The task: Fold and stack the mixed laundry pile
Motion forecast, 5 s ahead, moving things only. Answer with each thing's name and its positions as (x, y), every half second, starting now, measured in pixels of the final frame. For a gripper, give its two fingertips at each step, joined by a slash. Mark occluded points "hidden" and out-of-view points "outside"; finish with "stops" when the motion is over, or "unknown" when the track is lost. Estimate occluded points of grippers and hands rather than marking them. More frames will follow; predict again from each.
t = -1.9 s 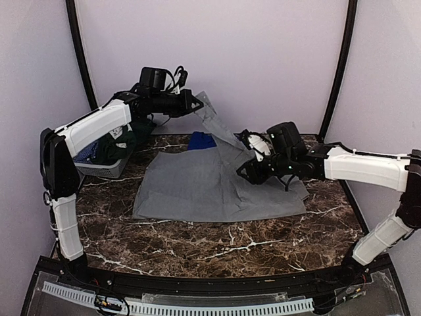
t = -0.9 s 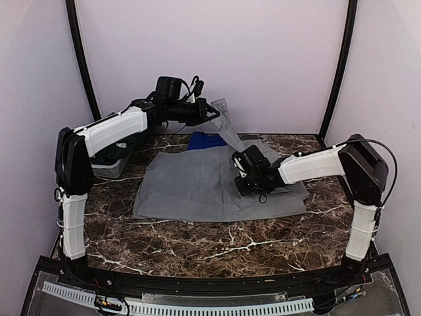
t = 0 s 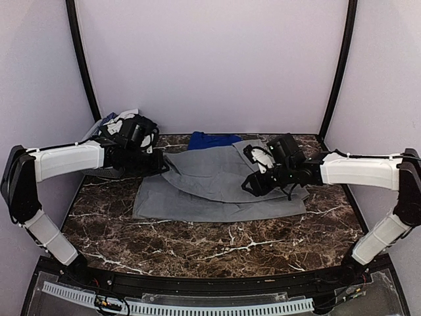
robot's left gripper: (168, 169)/(169, 169) (152, 180)/(167, 177) (160, 183)/(174, 181) (156, 202)/(171, 201) (147, 203)/(162, 202) (152, 190)/(167, 188) stops
robot's right gripper: (242, 187)/(252, 181) (253, 195)/(262, 191) (271, 192)/(280, 190) (268, 199)/(278, 198) (279, 187)/(290, 189) (306, 182)/(316, 186) (305, 188)/(311, 191) (304, 180)/(306, 181) (304, 182)/(310, 185) (306, 188)/(312, 192) (305, 187)/(308, 189)

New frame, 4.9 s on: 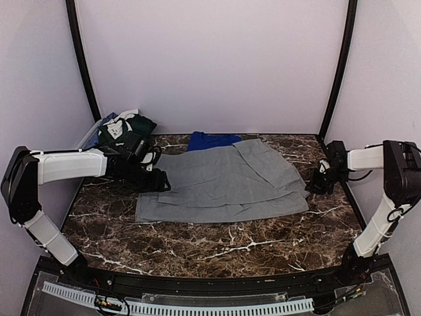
grey long-sleeved shirt: (222, 185) (222, 185) (222, 185) (222, 185) (221, 185) (221, 186) (223, 190) (222, 193) (220, 195) (219, 196) (217, 197)
robot's left gripper: (155, 189)/(170, 188) (155, 190)/(171, 188) (159, 188)/(173, 188) (164, 189)/(178, 190) (165, 200)/(179, 201) (166, 205)/(180, 206) (173, 213)/(187, 214) (170, 224)/(184, 226) (148, 219)/(165, 221) (150, 206)/(167, 207) (152, 217)/(168, 219)
robot's right gripper: (306, 188)/(309, 190) (303, 184)/(308, 187) (303, 181)/(303, 181) (298, 148)/(299, 148) (281, 189)/(281, 189) (278, 200)/(278, 200) (281, 210)/(281, 210) (289, 210)/(289, 210) (293, 204)/(293, 204) (281, 201)/(281, 201) (280, 227)/(281, 227)

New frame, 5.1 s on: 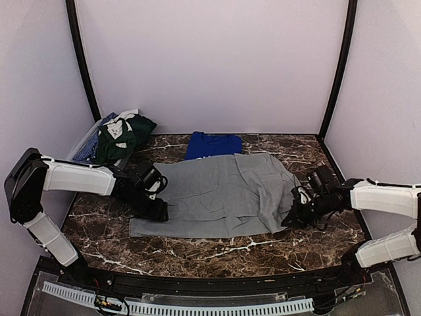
grey long-sleeved shirt: (216, 198) (219, 198) (220, 197) (220, 196) (220, 196) (220, 196) (217, 192) (220, 201) (223, 204) (223, 205) (222, 208)
robot's left gripper: (151, 217)/(167, 218) (151, 160)/(168, 159) (153, 154)/(164, 156) (150, 160)/(158, 161) (155, 164)/(160, 164) (158, 163)/(158, 163) (148, 149)/(149, 149) (147, 169)/(147, 170) (150, 189)/(150, 189) (141, 171)/(141, 172) (150, 187)/(156, 194)
robot's right gripper: (282, 224)/(283, 224) (283, 162)/(283, 162) (288, 132)/(288, 133) (286, 134)/(286, 134) (286, 131)/(286, 132) (288, 124)/(289, 124) (302, 121)/(302, 121) (323, 144)/(323, 144) (329, 179)/(329, 180) (340, 152)/(341, 152) (335, 169)/(335, 169)

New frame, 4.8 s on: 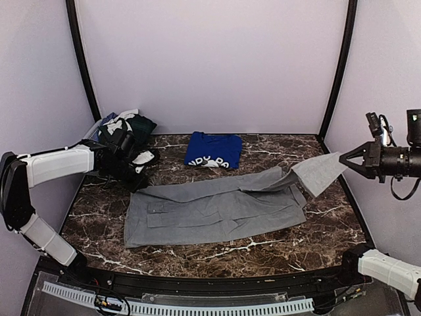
robot's left gripper: (147, 185)/(148, 186) (133, 157)/(153, 174) (121, 147)/(145, 157) (125, 157)/(149, 161) (143, 184)/(164, 184) (169, 191)/(190, 192) (147, 179)/(166, 175) (154, 181)/(174, 178) stops
robot's right gripper: (339, 158)/(339, 159) (317, 162)/(317, 162) (258, 157)/(259, 157) (203, 177)/(204, 177) (188, 179)/(201, 180) (210, 147)/(222, 152) (192, 155)/(202, 160) (266, 188)/(275, 192) (263, 191)/(270, 195) (264, 191)/(268, 194) (265, 184)/(265, 185)

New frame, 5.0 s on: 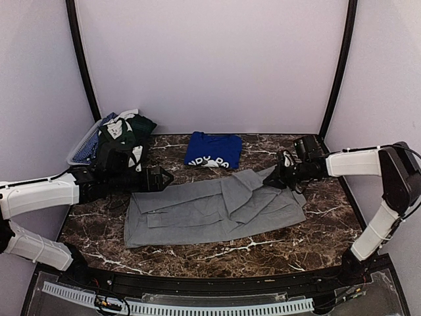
robot's left gripper: (153, 180)/(173, 178) (149, 182)/(170, 178) (130, 185)/(151, 177) (150, 196)/(165, 190) (164, 203)/(176, 199) (171, 205)/(175, 204) (175, 198)/(175, 198) (175, 193)/(176, 192) (172, 184)/(172, 184) (168, 200)/(168, 200) (166, 217)/(177, 217)
robot's right gripper: (263, 183)/(263, 183) (207, 184)/(208, 184) (158, 182)/(168, 184) (210, 163)/(220, 167) (275, 168)/(284, 174) (276, 177)/(285, 182) (275, 182)/(283, 187) (278, 186)/(279, 186) (281, 181)/(281, 181) (283, 195)/(283, 195) (284, 194)/(285, 195)

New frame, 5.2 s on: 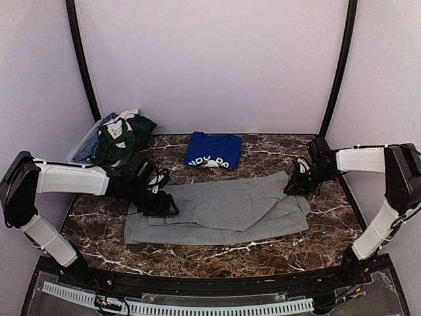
robot's left gripper: (165, 213)/(178, 212) (166, 210)/(177, 208) (174, 208)/(176, 207) (172, 191)/(172, 191) (170, 190)/(171, 190) (171, 189)/(172, 189) (165, 185)/(166, 185) (167, 184)/(167, 184) (198, 173)/(199, 173) (251, 175)/(251, 176) (286, 243)/(286, 244)
robot's right gripper: (285, 191)/(288, 192) (282, 178)/(288, 181) (273, 189)/(278, 192) (275, 186)/(281, 188) (278, 177)/(284, 179) (278, 178)/(284, 180) (278, 179)/(284, 182) (278, 180)/(284, 182) (278, 174)/(284, 176) (292, 159)/(298, 162) (297, 155)/(303, 159)

